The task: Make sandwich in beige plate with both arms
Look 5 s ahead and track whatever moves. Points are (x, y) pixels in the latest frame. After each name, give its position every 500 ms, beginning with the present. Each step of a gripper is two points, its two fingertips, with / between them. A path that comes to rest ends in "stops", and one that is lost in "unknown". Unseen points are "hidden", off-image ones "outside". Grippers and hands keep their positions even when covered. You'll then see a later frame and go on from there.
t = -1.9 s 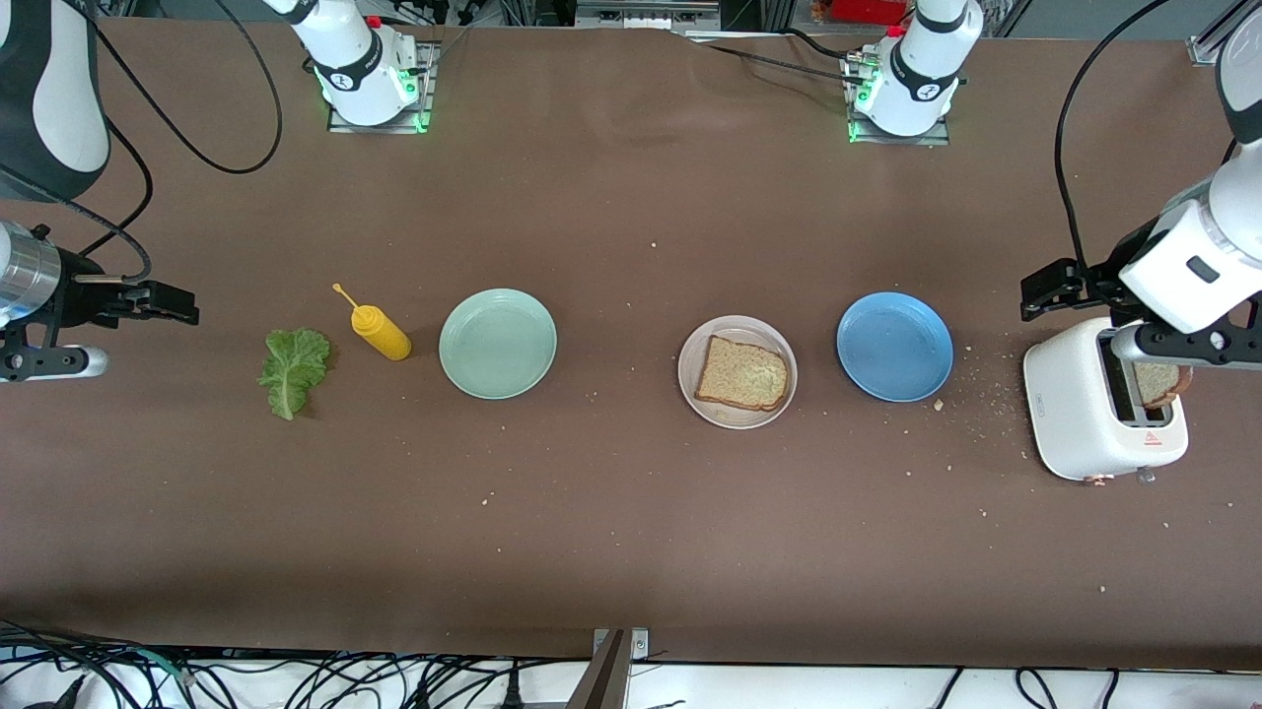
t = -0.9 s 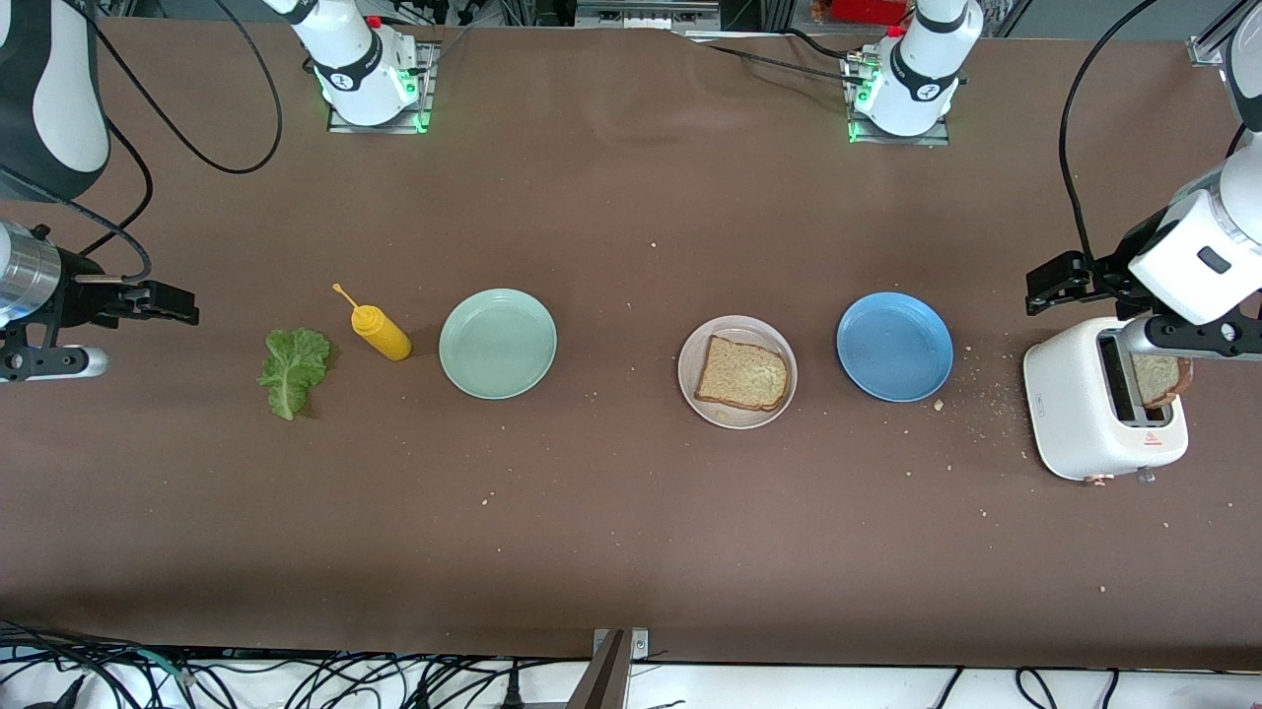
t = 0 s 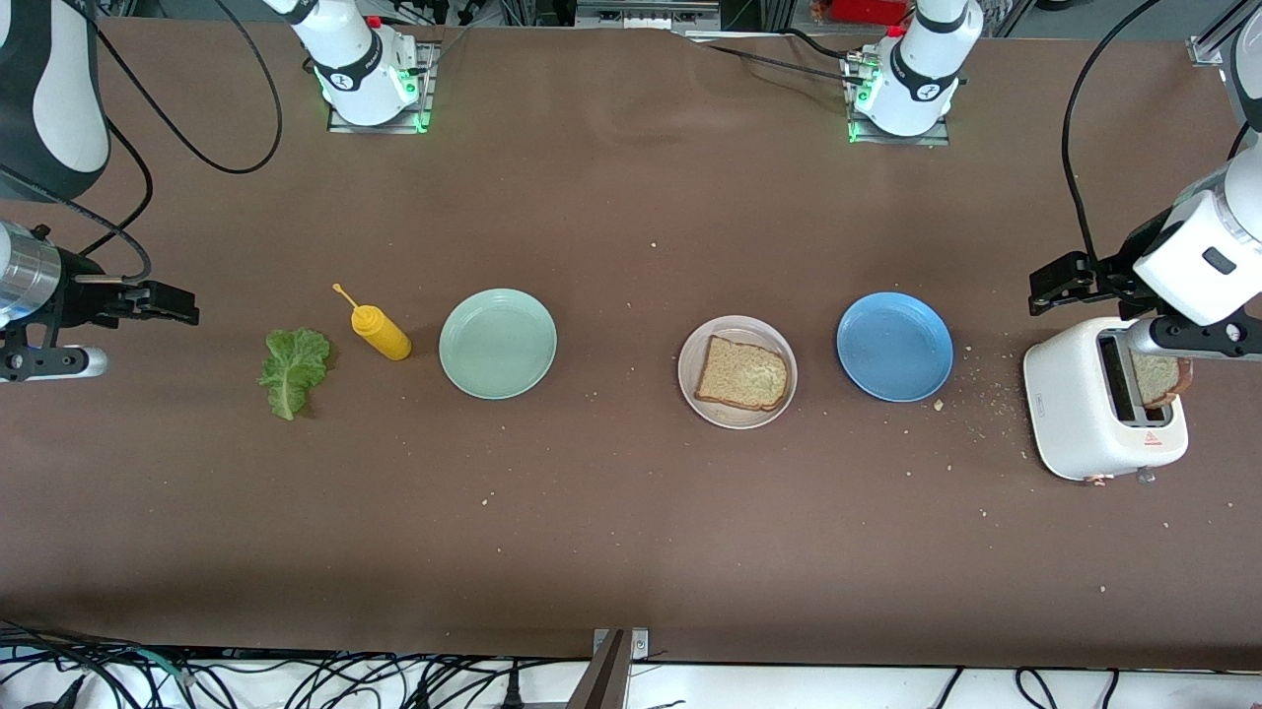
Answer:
yellow mustard bottle: (377, 329) (377, 329) (377, 329) (377, 329) (377, 329) (377, 329) (377, 329) (376, 336) (375, 361) (405, 380) (466, 389)
robot's right gripper: (119, 320)/(192, 317) (142, 324)/(213, 321) (189, 349)/(238, 314) (247, 357)/(256, 300) (321, 366)/(318, 312) (355, 364)/(353, 312) (382, 357)/(380, 305) (403, 353)/(402, 322) (395, 375)/(396, 359) (422, 398)/(424, 388) (469, 404)/(472, 395)

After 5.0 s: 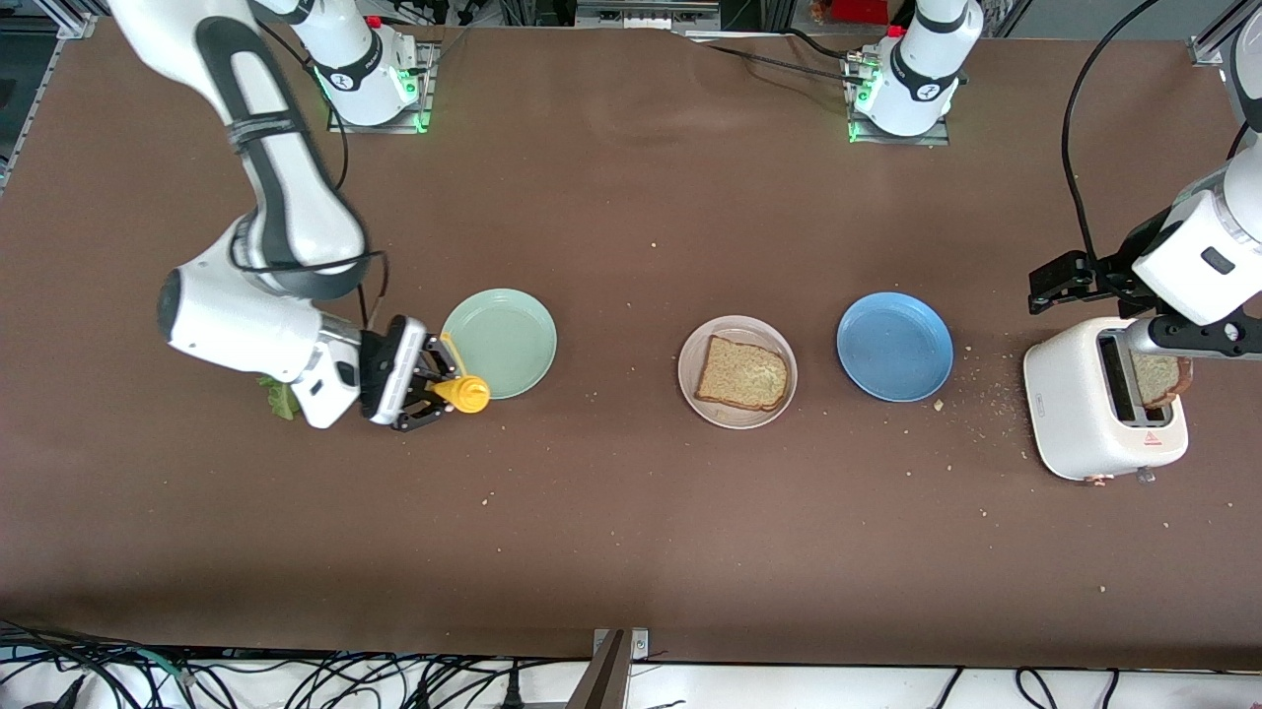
yellow mustard bottle: (461, 390) (561, 372) (608, 359) (622, 358) (629, 363) (629, 373) (566, 404) (467, 401) (357, 388) (322, 351) (329, 337)
robot's right gripper: (467, 403)/(470, 394) (539, 383)/(543, 374) (597, 372)/(600, 365) (625, 365)/(626, 359) (625, 375)/(626, 369) (620, 385)/(621, 379) (554, 418)/(556, 410) (435, 408)/(438, 398) (364, 391)/(365, 381) (343, 355)/(342, 346) (376, 330)/(375, 321)

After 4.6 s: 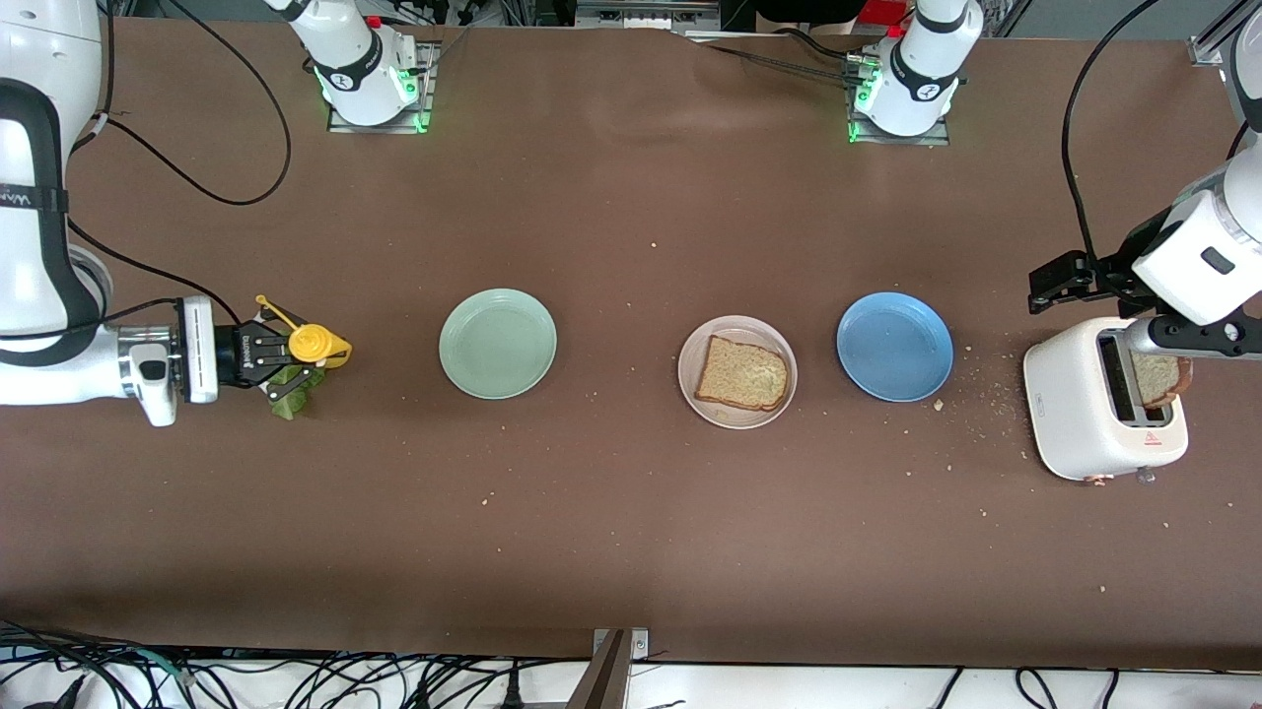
yellow mustard bottle: (315, 345) (332, 336) (348, 327) stops
robot's right gripper: (347, 350)/(346, 341) (377, 328)/(376, 321) (375, 332)/(375, 324) (378, 333)/(378, 327) (369, 355)/(368, 312) (312, 356)/(313, 305) (217, 376)/(217, 319) (127, 345)/(144, 288) (80, 324)/(130, 285) (117, 339)/(179, 319) (182, 357)/(238, 345)

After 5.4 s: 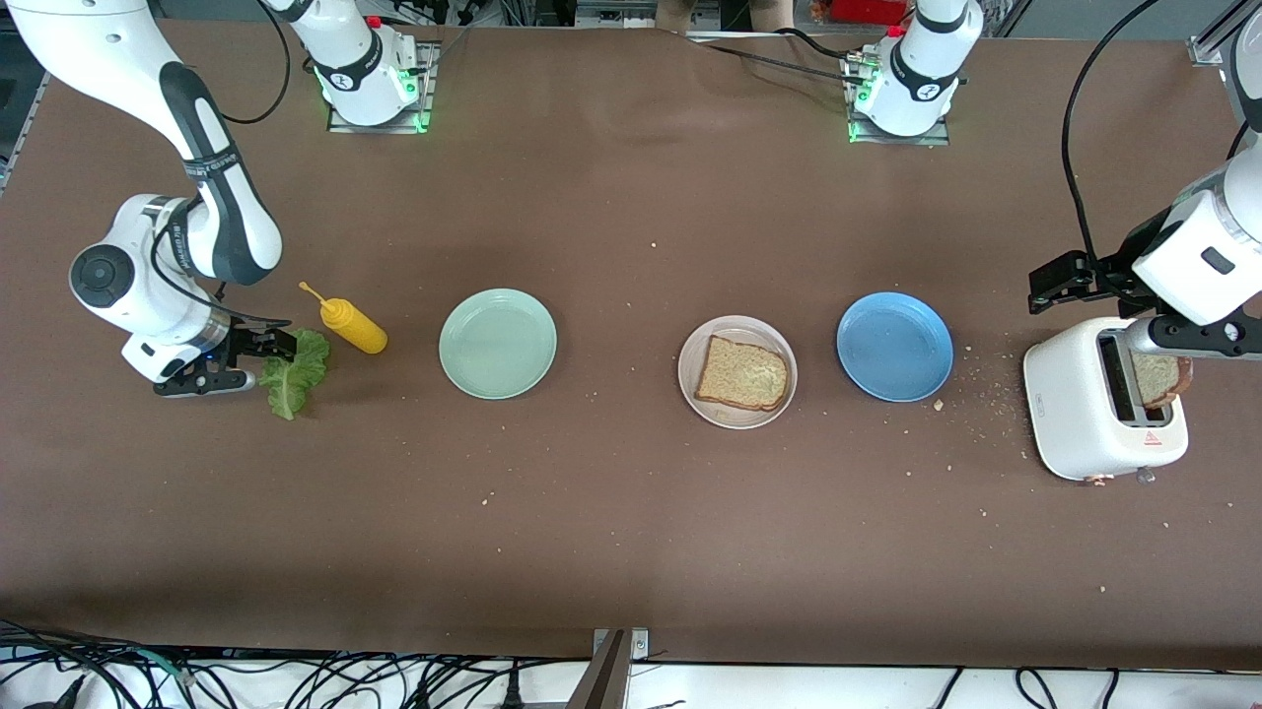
green lettuce leaf: (294, 368) (293, 367) (284, 378) (232, 366) (278, 347) (451, 325) (630, 323) (719, 336) (728, 348) (736, 359) (742, 360)
robot's right gripper: (236, 362)/(288, 357) (268, 374)/(302, 372) (279, 381)/(284, 381) (226, 371)/(232, 370) (257, 348)/(263, 348) (442, 323)/(447, 325) (631, 322)/(635, 326) (726, 341)/(728, 344) (729, 364)/(731, 368) (736, 358)/(737, 362) (734, 349)/(741, 375)

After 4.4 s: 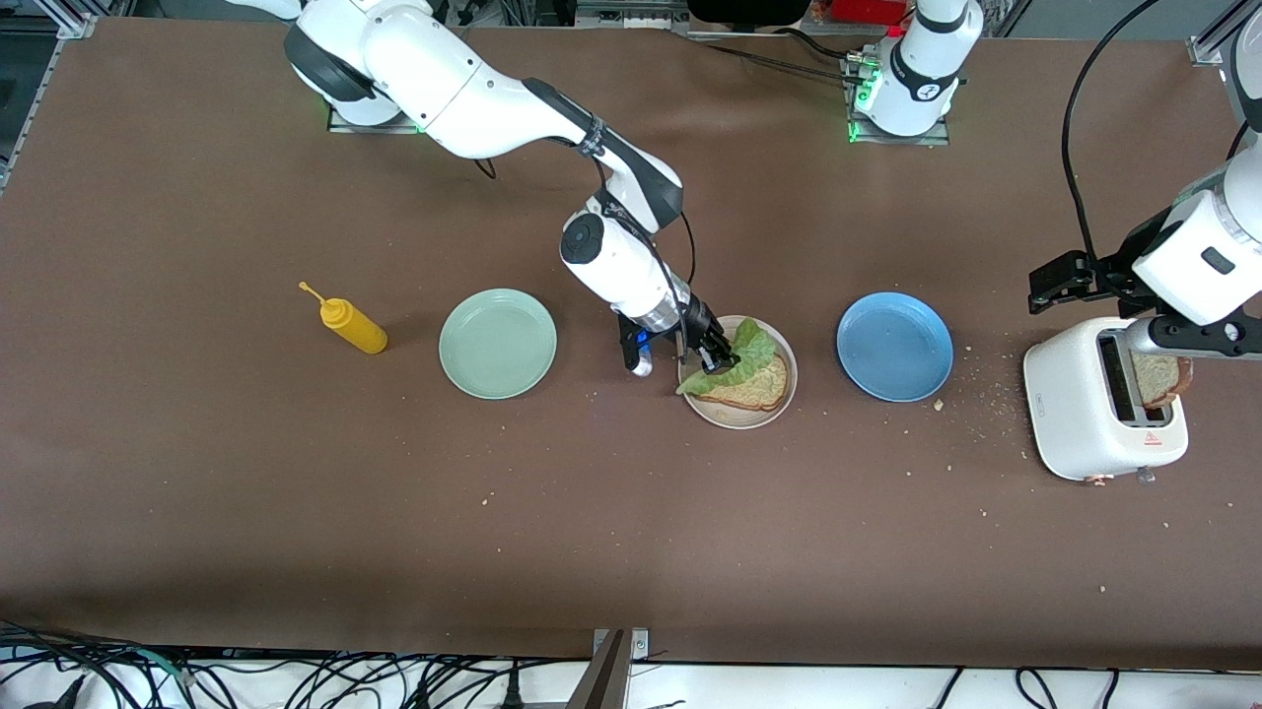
robot's left gripper: (1033, 307)/(1117, 312) (1033, 307)/(1117, 312) (1033, 307)/(1117, 312) (1035, 308)/(1118, 312) (1059, 312)/(1141, 314) (1077, 324)/(1156, 321) (1078, 325)/(1157, 322) (1111, 353)/(1194, 347) (1176, 386)/(1254, 385) (1166, 377)/(1237, 378) (1141, 362)/(1193, 361)
robot's right gripper: (736, 358)/(737, 362) (735, 351)/(741, 373) (733, 341)/(744, 382) (680, 335)/(701, 383) (492, 322)/(540, 358) (295, 345)/(359, 359) (205, 383)/(277, 377) (173, 368)/(248, 362) (122, 323)/(198, 323) (149, 319)/(222, 321) (150, 319)/(223, 321)

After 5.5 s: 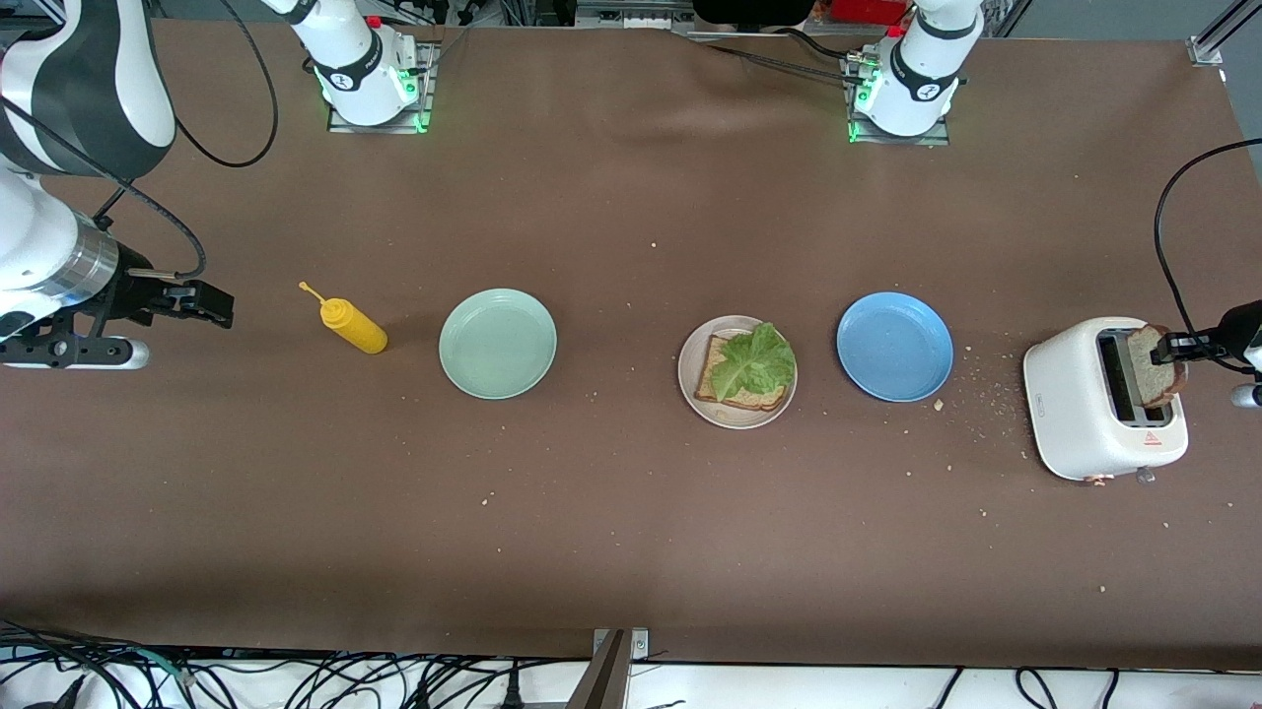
slice of bread: (1158, 368) (1168, 366) (1196, 347) (1081, 369) (924, 350) (808, 344) (761, 346) (747, 363) (746, 369) stops
robot's left gripper: (1154, 360)/(1164, 360) (1177, 354)/(1182, 354) (1221, 329)/(1228, 329) (1103, 344)/(1110, 345) (938, 328)/(943, 329) (824, 336)/(827, 336) (779, 342)/(782, 344) (771, 360)/(772, 363) (773, 366)/(778, 378) (783, 364)/(793, 391) (795, 366)/(809, 397)
robot's right gripper: (152, 318)/(225, 321) (153, 318)/(226, 320) (155, 318)/(227, 320) (156, 318)/(227, 321) (156, 319)/(228, 322) (157, 319)/(228, 322) (157, 320)/(229, 322) (158, 320)/(231, 322) (170, 320)/(243, 320) (182, 320)/(255, 319) (205, 318)/(279, 313)

